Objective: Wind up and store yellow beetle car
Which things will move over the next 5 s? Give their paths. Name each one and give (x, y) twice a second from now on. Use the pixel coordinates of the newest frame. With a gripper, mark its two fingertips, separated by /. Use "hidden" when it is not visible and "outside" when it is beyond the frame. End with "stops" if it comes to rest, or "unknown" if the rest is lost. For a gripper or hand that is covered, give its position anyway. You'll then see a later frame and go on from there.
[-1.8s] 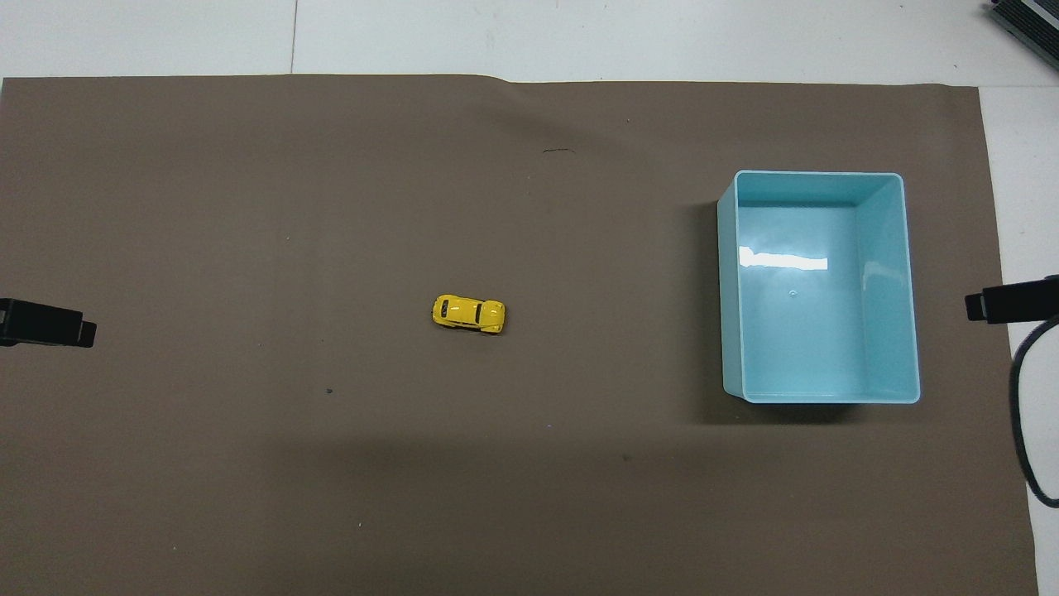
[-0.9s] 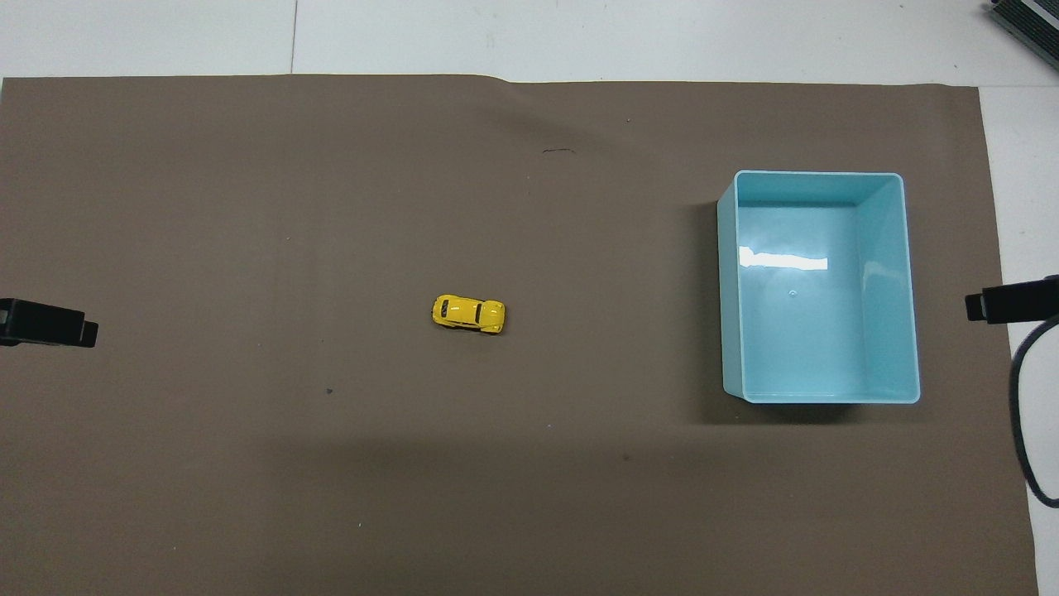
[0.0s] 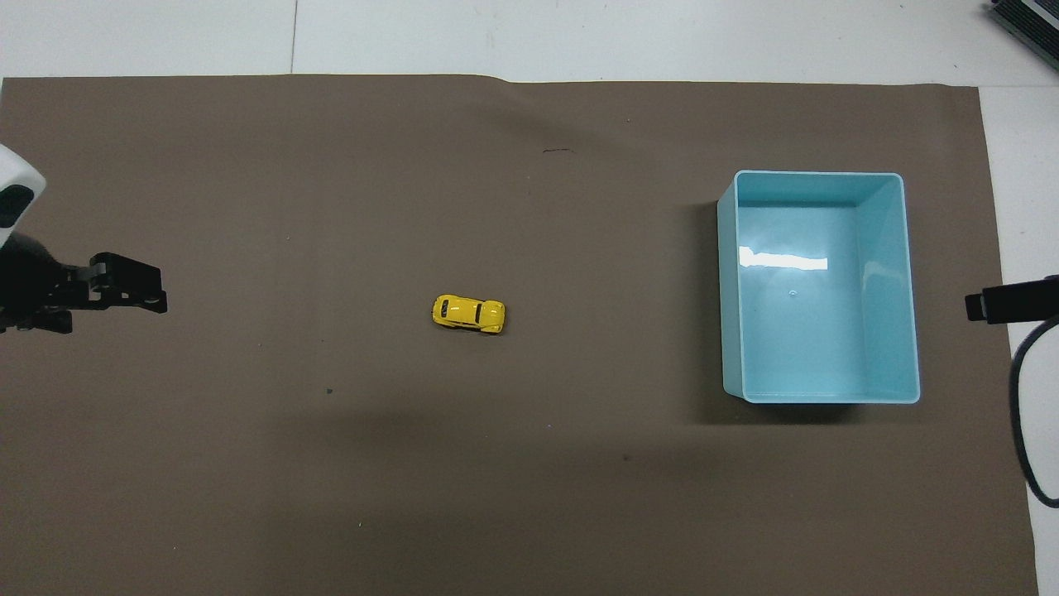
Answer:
yellow beetle toy car: (468, 313) (468, 313) (468, 313) (468, 313) (468, 313) (468, 313) (470, 305) (461, 299) (427, 291) (381, 284) (375, 283)
robot's left gripper: (170, 293)/(83, 318) (245, 263)/(187, 322) (337, 242)/(325, 311) (420, 261)/(422, 325) (451, 269)/(456, 327) (456, 270)/(461, 324) (461, 284)/(463, 310) (453, 281)/(457, 306) (407, 272)/(413, 297) (363, 266)/(368, 290) (353, 258)/(362, 295)

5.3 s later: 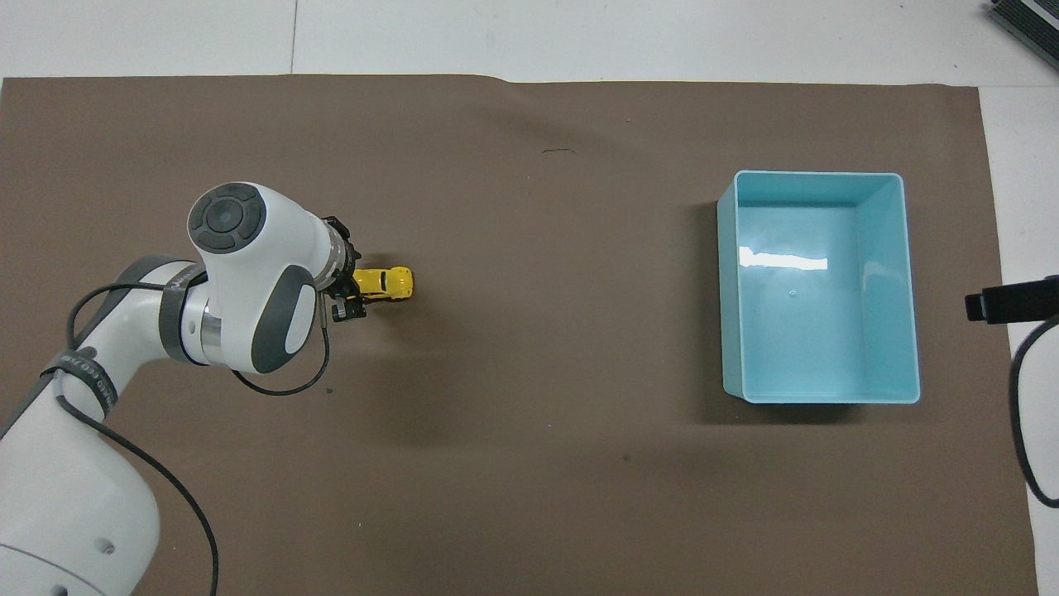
yellow beetle toy car: (377, 283) (633, 271) (680, 267) stops
robot's left gripper: (346, 242)/(358, 298) (339, 222)/(343, 283) (337, 204)/(320, 266) (287, 202)/(240, 252) (256, 247)/(185, 265) (214, 287)/(133, 288) (151, 316)/(56, 310) (146, 323)/(55, 315) (147, 319)/(56, 311) (145, 318)/(52, 314) (133, 314)/(39, 318)
robot's right gripper: outside/(977, 307) outside/(977, 307) outside/(976, 307) (1053, 293)/(956, 313) (1038, 281)/(951, 325) (976, 268)/(914, 336) (928, 256)/(887, 334) (862, 248)/(839, 327) (810, 235)/(801, 310) (768, 232)/(765, 303) (738, 230)/(739, 299)

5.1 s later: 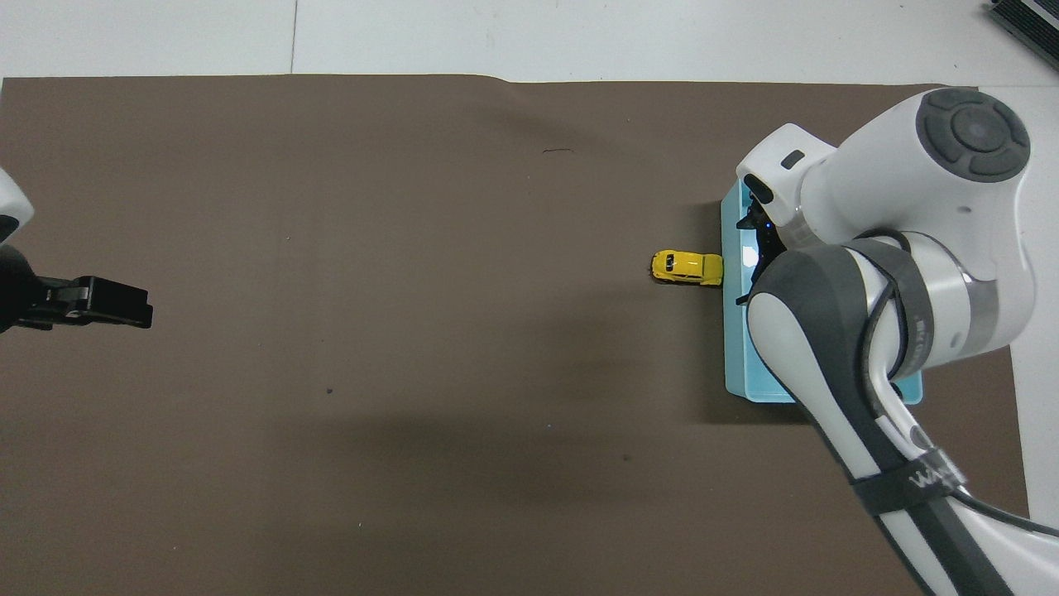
yellow beetle toy car: (687, 267) (687, 267) (687, 267) (687, 267) (687, 267) (682, 263) (668, 255) (679, 253) (739, 259) (798, 278) (828, 301)
robot's right gripper: (729, 229)/(732, 296) (706, 234)/(710, 295) (688, 231)/(693, 289) (680, 235)/(686, 290) (678, 245)/(682, 281) (678, 247)/(681, 276) (648, 234)/(648, 264) (661, 230)/(661, 263) (733, 236)/(734, 271) (788, 261)/(793, 295) (820, 285)/(825, 319)

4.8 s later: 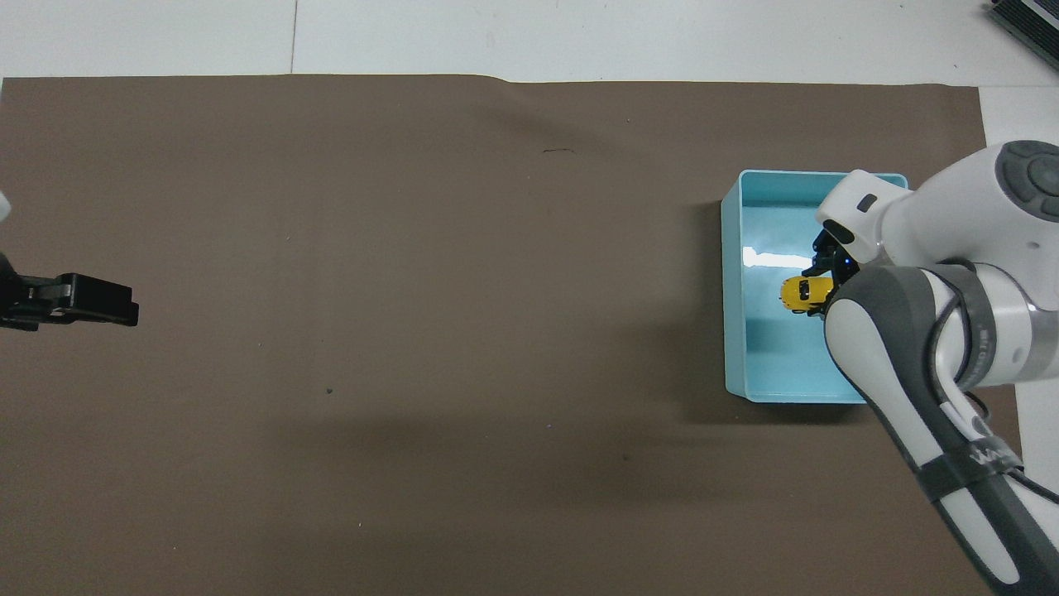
yellow beetle toy car: (821, 295) (831, 306) (813, 303) (803, 300) stops
robot's right gripper: (815, 277)/(819, 311) (823, 286)/(827, 319) (802, 284)/(806, 315) (791, 281)/(795, 311) (789, 284)/(792, 314) (789, 279)/(794, 319) (790, 270)/(797, 326) (796, 256)/(804, 315) (809, 236)/(816, 298) (822, 221)/(828, 287) (829, 218)/(831, 286)

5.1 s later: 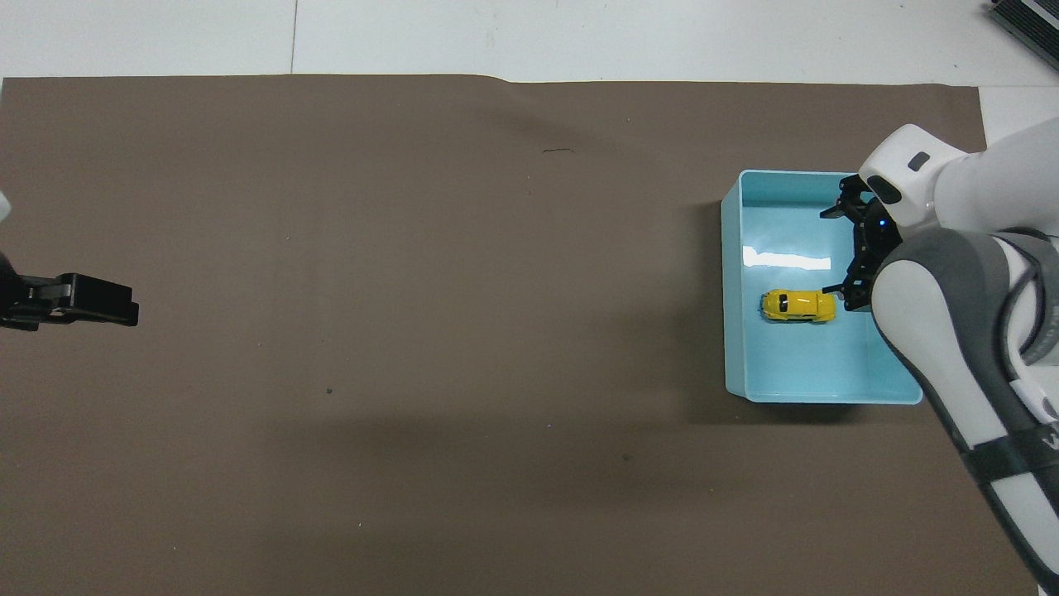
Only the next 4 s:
robot's right gripper: (843, 220)/(843, 290) (894, 216)/(877, 289) (942, 212)/(899, 278) (1009, 230)/(946, 281) (1048, 257)/(968, 290) (1032, 281)/(942, 297) outside/(965, 302) stops

